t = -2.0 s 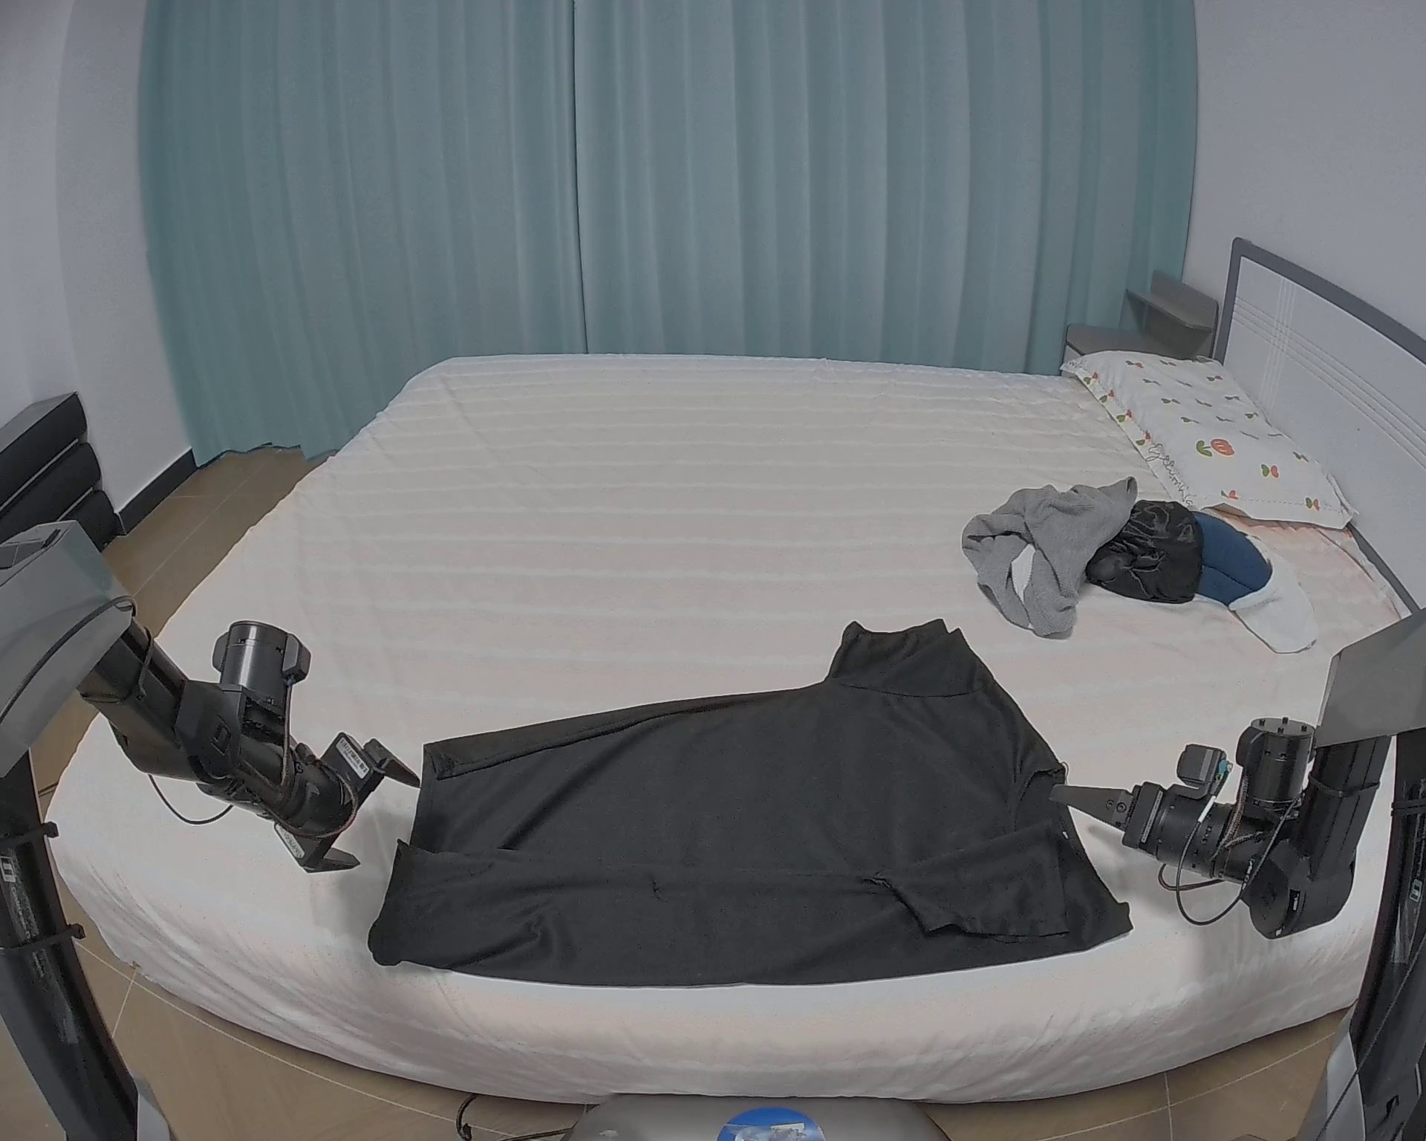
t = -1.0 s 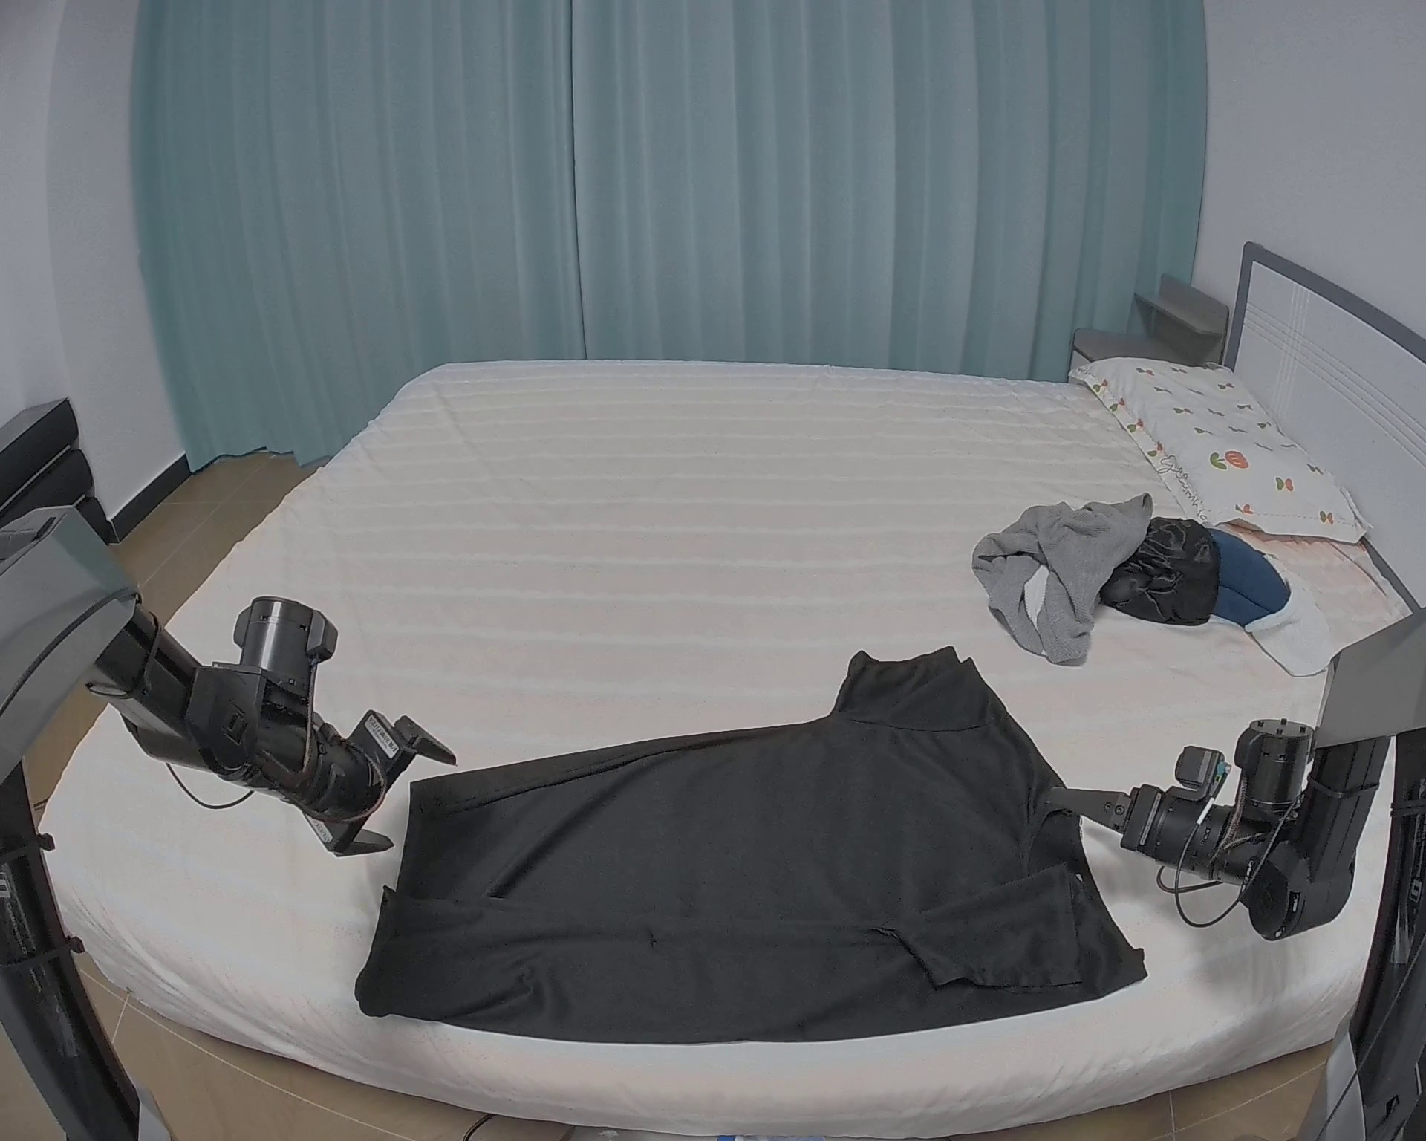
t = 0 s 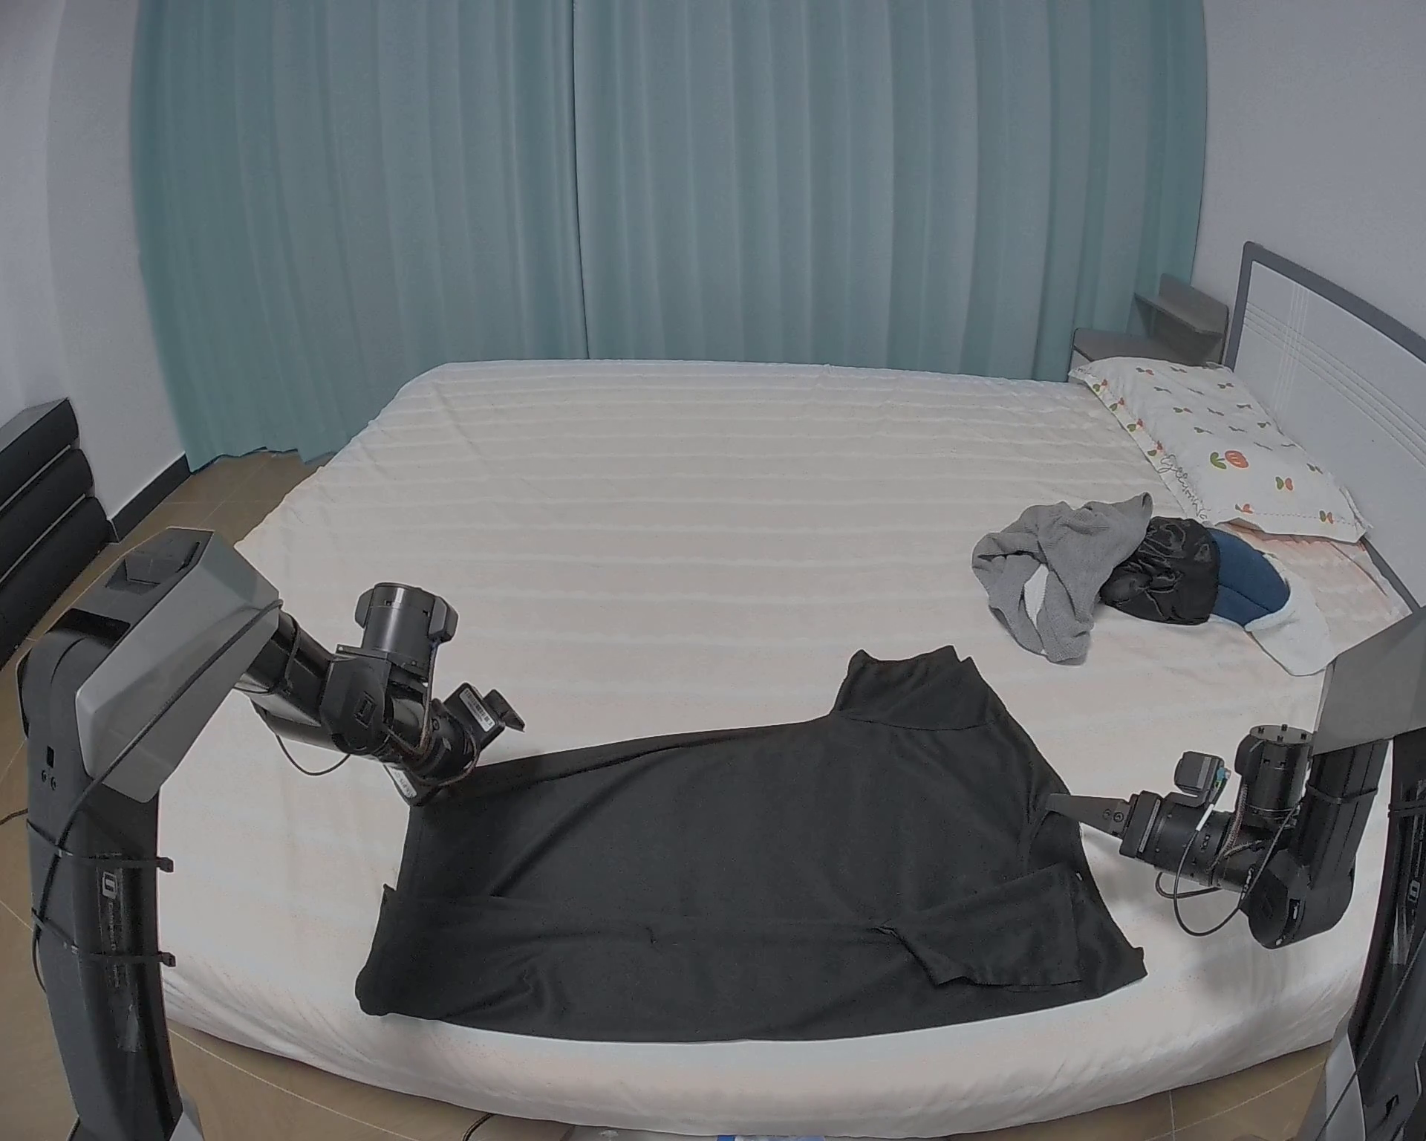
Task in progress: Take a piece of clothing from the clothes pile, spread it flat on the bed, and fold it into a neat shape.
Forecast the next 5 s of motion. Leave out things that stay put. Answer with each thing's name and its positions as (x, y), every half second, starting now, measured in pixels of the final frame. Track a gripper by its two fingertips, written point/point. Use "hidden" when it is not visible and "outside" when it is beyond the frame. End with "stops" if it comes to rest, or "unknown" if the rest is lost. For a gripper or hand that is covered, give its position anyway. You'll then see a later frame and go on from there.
robot's left gripper: (445, 788)/(513, 725) (412, 708)/(453, 631) (401, 754)/(455, 689) (413, 757)/(470, 704) (436, 743)/(449, 732) (433, 731)/(436, 728) (431, 729)/(435, 725) (431, 729)/(434, 726) (430, 727)/(433, 724) (423, 715)/(426, 711) (413, 699)/(416, 696)
robot's right gripper: (1056, 790)/(1094, 809) (1053, 790)/(1092, 808) (1051, 795)/(1090, 813) (1043, 799)/(1082, 817) (1043, 793)/(1082, 811) (1019, 730)/(1066, 755) (976, 664)/(1031, 695) (962, 659)/(1018, 688) (992, 689)/(994, 690) (1015, 654)/(1018, 655) (1044, 635)/(1047, 637)

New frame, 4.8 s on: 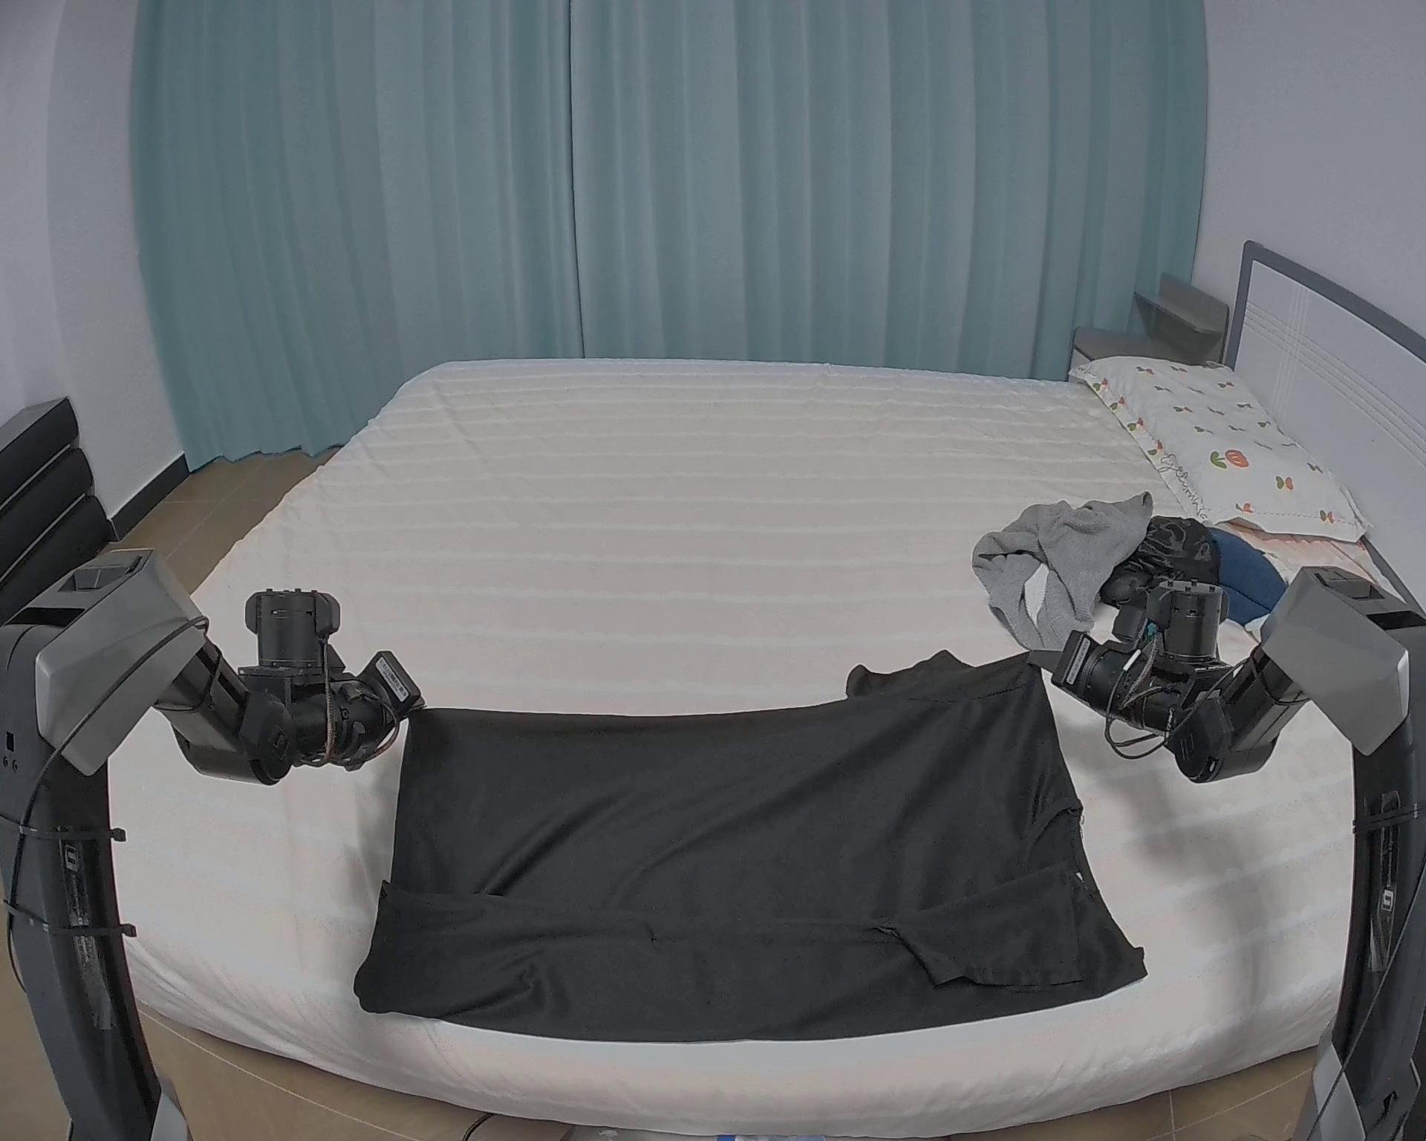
black T-shirt: (753, 860) (749, 858) (746, 858) (748, 869) (750, 886) (756, 907) stops
robot's left gripper: (417, 706)/(420, 703) (409, 688)/(412, 684) (400, 686)/(403, 682) (394, 715)/(397, 711) (383, 738)/(386, 735) (378, 793)/(382, 790) (379, 869)/(384, 867) (349, 886)/(419, 845) (375, 829)/(436, 769) (401, 833)/(437, 800) (398, 797)/(401, 793)
robot's right gripper: (1036, 648)/(1039, 650) (1044, 639)/(1047, 641) (1039, 637)/(1042, 639) (1037, 675)/(1039, 677) (1054, 706)/(1056, 708) (1081, 766)/(1084, 768) (1089, 837)/(1092, 839) (1076, 809)/(1114, 835) (1068, 748)/(1103, 788) (1054, 754)/(1090, 794) (1034, 758)/(1074, 795)

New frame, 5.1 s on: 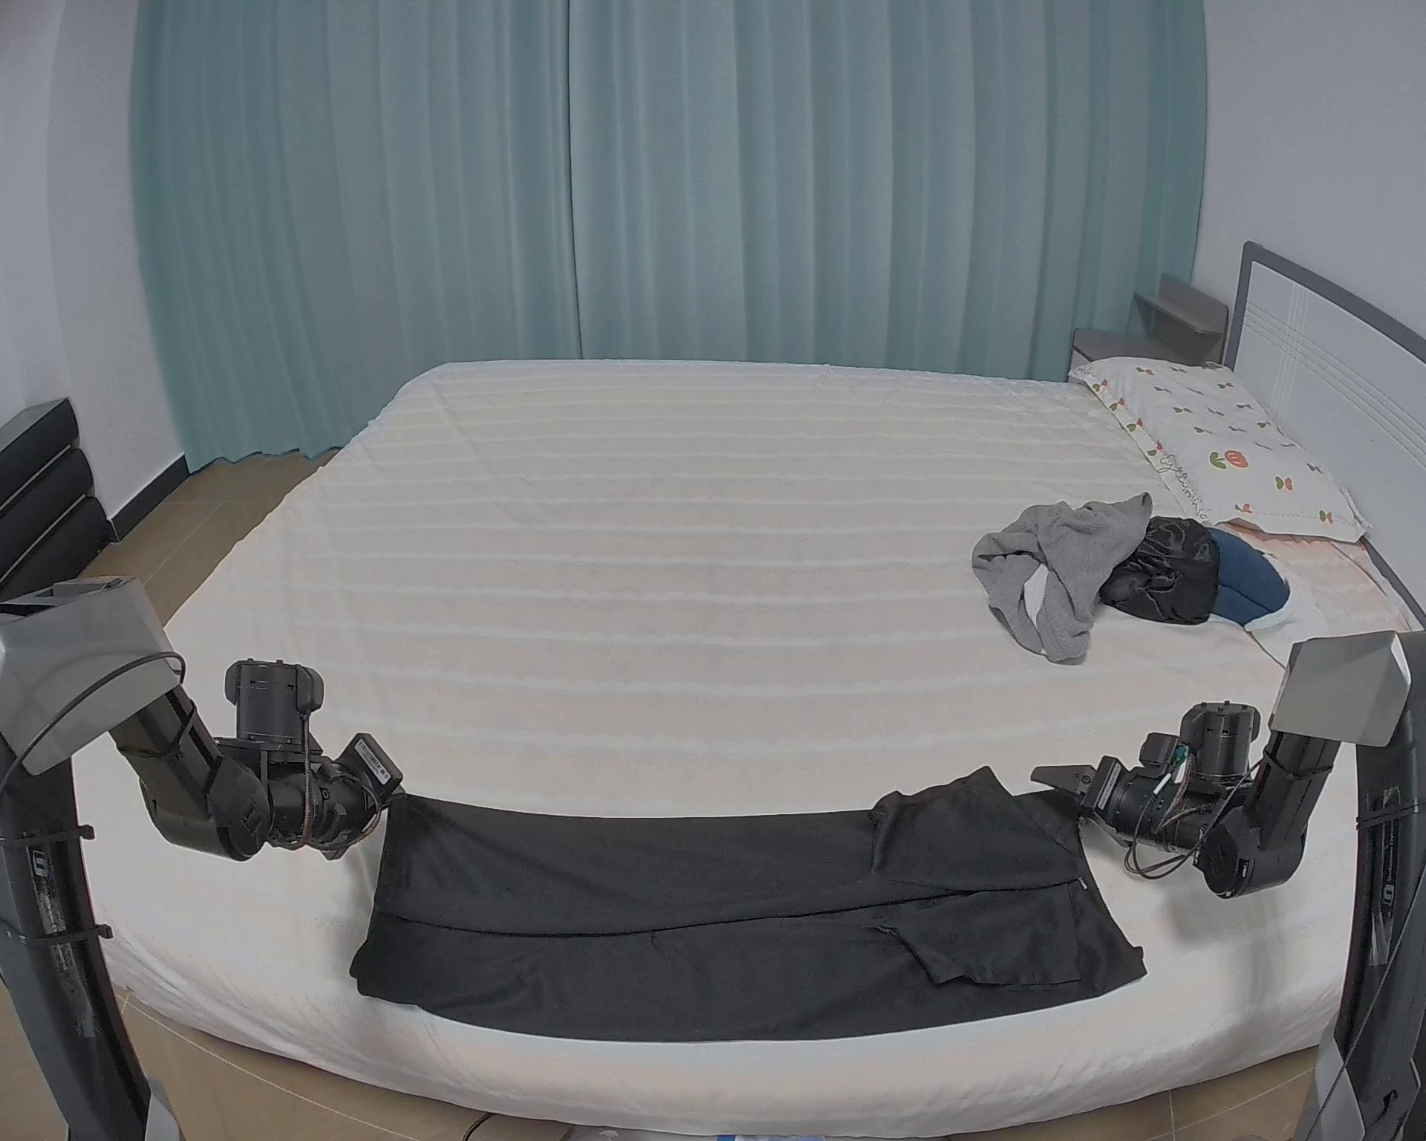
robot's left gripper: (397, 795)/(400, 791) (394, 796)/(397, 793) (375, 822)/(419, 766) (372, 830)/(423, 761) (372, 830)/(423, 760) (371, 832)/(422, 762) (370, 835)/(421, 765) (368, 836)/(419, 766) (358, 851)/(411, 779) (365, 887)/(424, 818) (402, 879)/(415, 866)
robot's right gripper: (1037, 765)/(1069, 793) (1061, 770)/(1064, 774) (1048, 740)/(1087, 778) (1006, 747)/(1048, 784) (1003, 798)/(1038, 819) (1044, 825)/(1046, 827) (1061, 825)/(1063, 826) (1062, 847)/(1065, 847) (1041, 825)/(1090, 839) (1068, 796)/(1114, 836) (1060, 815)/(1112, 862)

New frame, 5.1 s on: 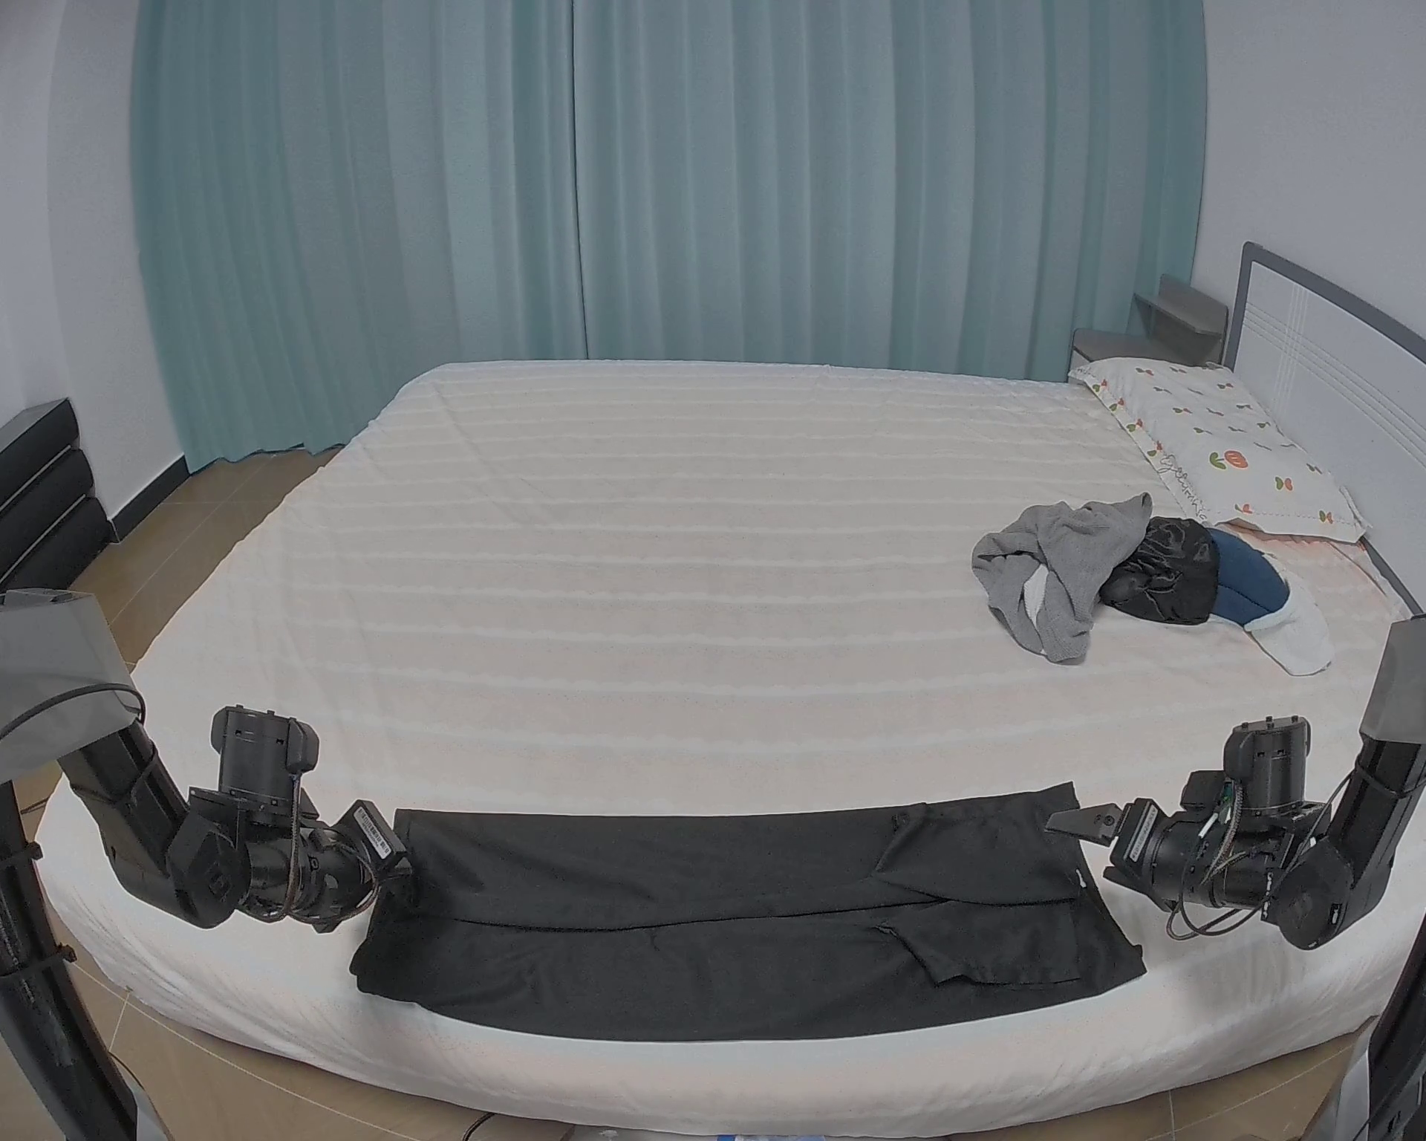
black T-shirt: (751, 918) (751, 918) (751, 918) (749, 916) (740, 908) (740, 907) (740, 907) (739, 904) (736, 890) (735, 864) (743, 897)
robot's left gripper: (402, 870)/(406, 866) (388, 836)/(391, 832) (384, 827)/(388, 823) (381, 800)/(385, 796) (367, 724)/(370, 719) (368, 763)/(371, 759) (368, 766)/(371, 762) (366, 766)/(370, 762) (368, 718)/(371, 714) (369, 645)/(372, 640) (370, 762)/(374, 759)
robot's right gripper: (1055, 813)/(1109, 862) (1026, 835)/(1087, 884) (1039, 862)/(1045, 867) (1054, 816)/(1058, 819) (1062, 739)/(1065, 743) (1010, 835)/(1071, 896) (997, 847)/(1059, 907) (1024, 872)/(1027, 875) (1043, 743)/(1046, 746) (1056, 638)/(1059, 642) (1065, 756)/(1068, 759)

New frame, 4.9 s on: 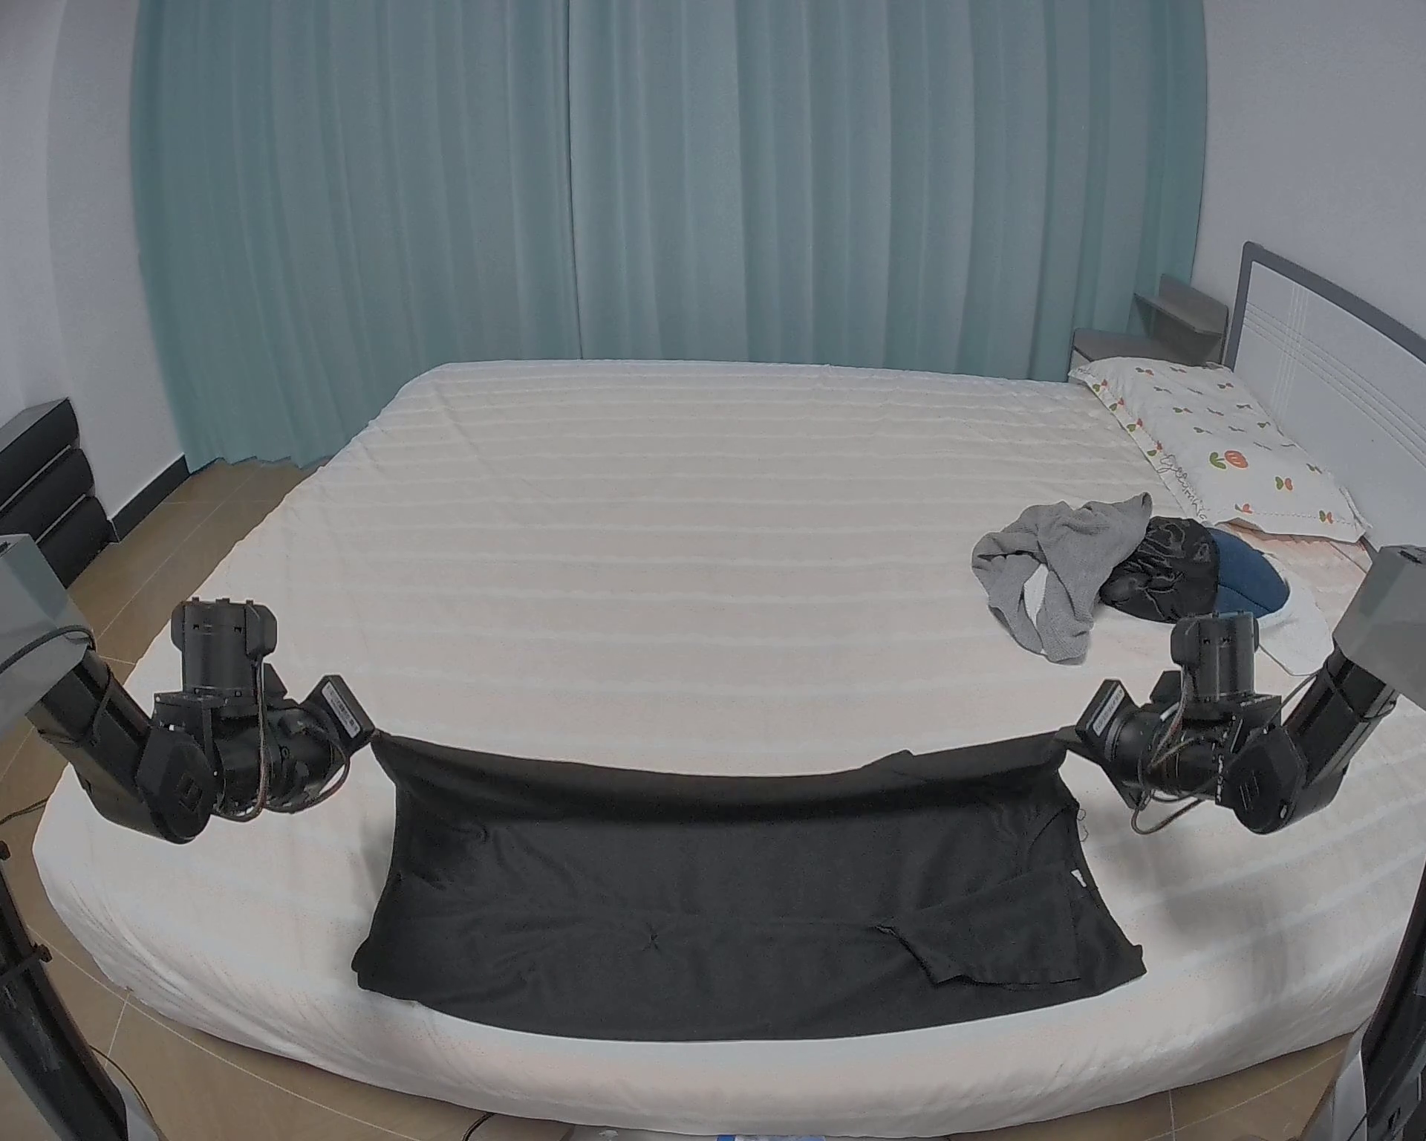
robot's left gripper: (370, 739)/(374, 735) (379, 830)/(383, 827) (350, 867)/(420, 814) (374, 818)/(433, 753) (410, 799)/(423, 786) (402, 790)/(405, 786) (367, 805)/(417, 731) (439, 837)/(501, 760) (411, 892)/(484, 834) (386, 858)/(456, 793) (373, 832)/(435, 759)
robot's right gripper: (1062, 729)/(1065, 733) (1063, 835)/(1066, 837) (1043, 792)/(1095, 843) (1044, 740)/(1089, 804) (1039, 748)/(1083, 812) (1045, 748)/(1087, 814) (1047, 747)/(1089, 814) (1049, 751)/(1091, 819) (1050, 754)/(1092, 823) (1053, 755)/(1095, 823) (1032, 769)/(1077, 834)

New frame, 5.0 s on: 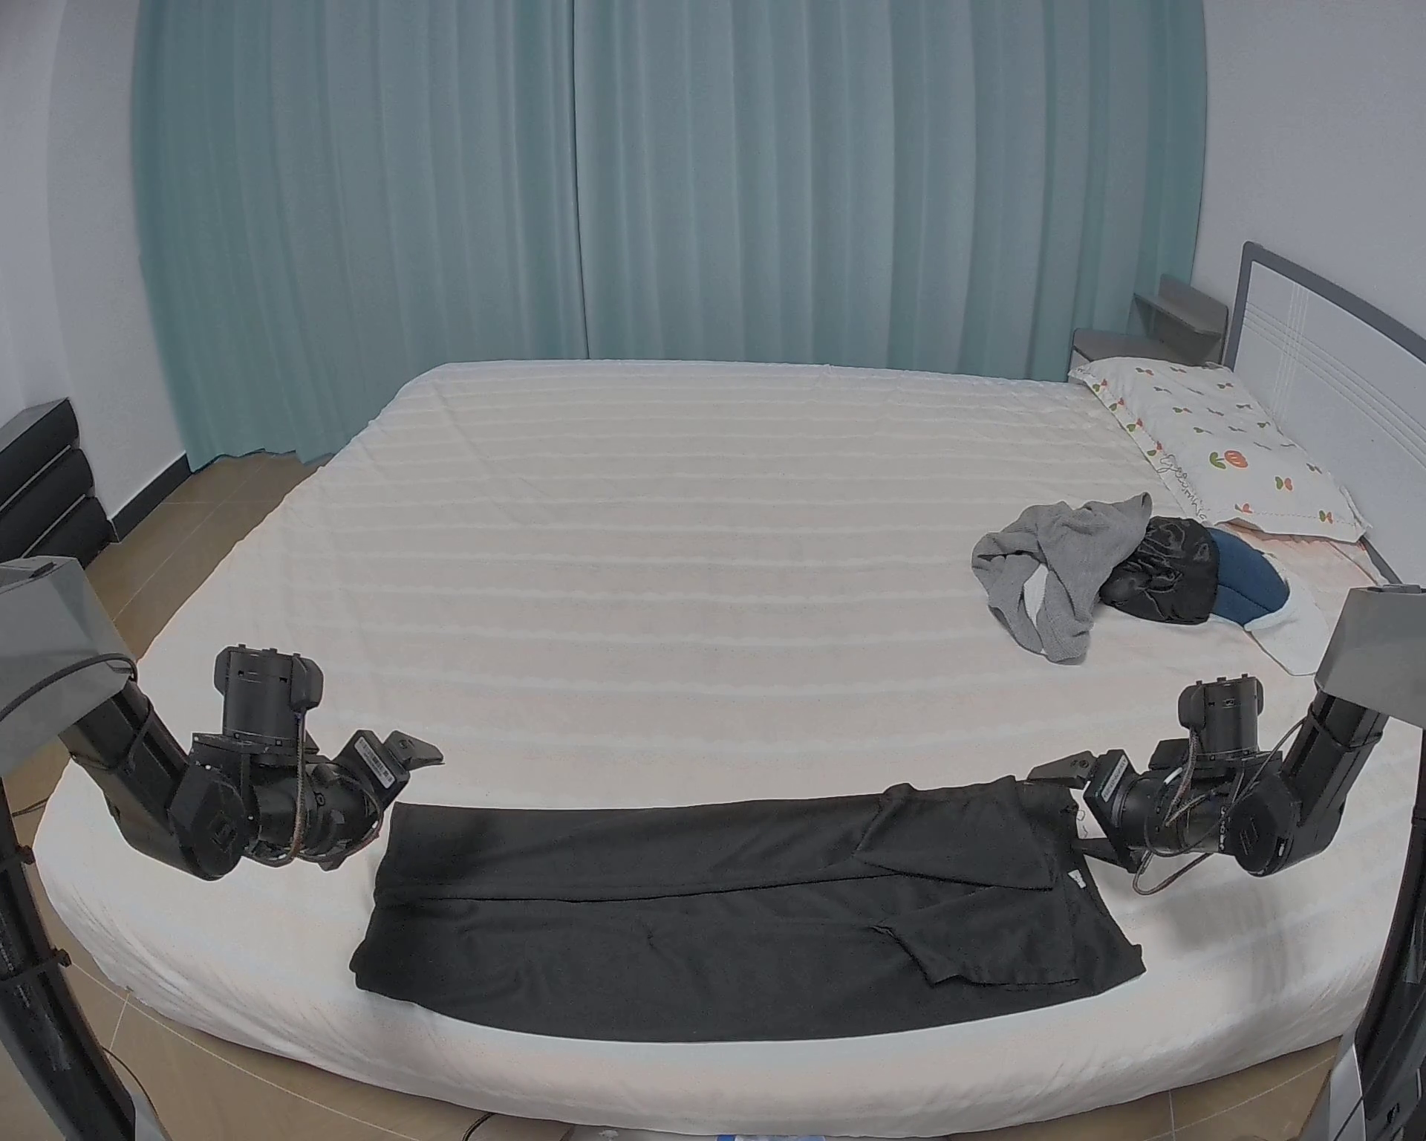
black T-shirt: (749, 914) (749, 914) (749, 914) (749, 914) (749, 914) (749, 914) (749, 914) (749, 914) (749, 914) (749, 882) (749, 880)
robot's left gripper: (373, 832)/(435, 759) (353, 819)/(406, 742) (353, 825)/(406, 748) (364, 833)/(418, 759) (379, 815)/(433, 746) (403, 798)/(407, 794) (391, 789)/(394, 785) (369, 822)/(413, 766) (359, 841)/(411, 768) (382, 836)/(441, 773) (393, 826)/(460, 789)
robot's right gripper: (1032, 769)/(1077, 834) (1003, 805)/(1055, 857) (1041, 838)/(1043, 840) (1056, 841)/(1059, 844) (1055, 843)/(1058, 845) (1055, 843)/(1058, 846) (1055, 843)/(1058, 846) (1031, 823)/(1080, 868) (1062, 787)/(1109, 843) stops

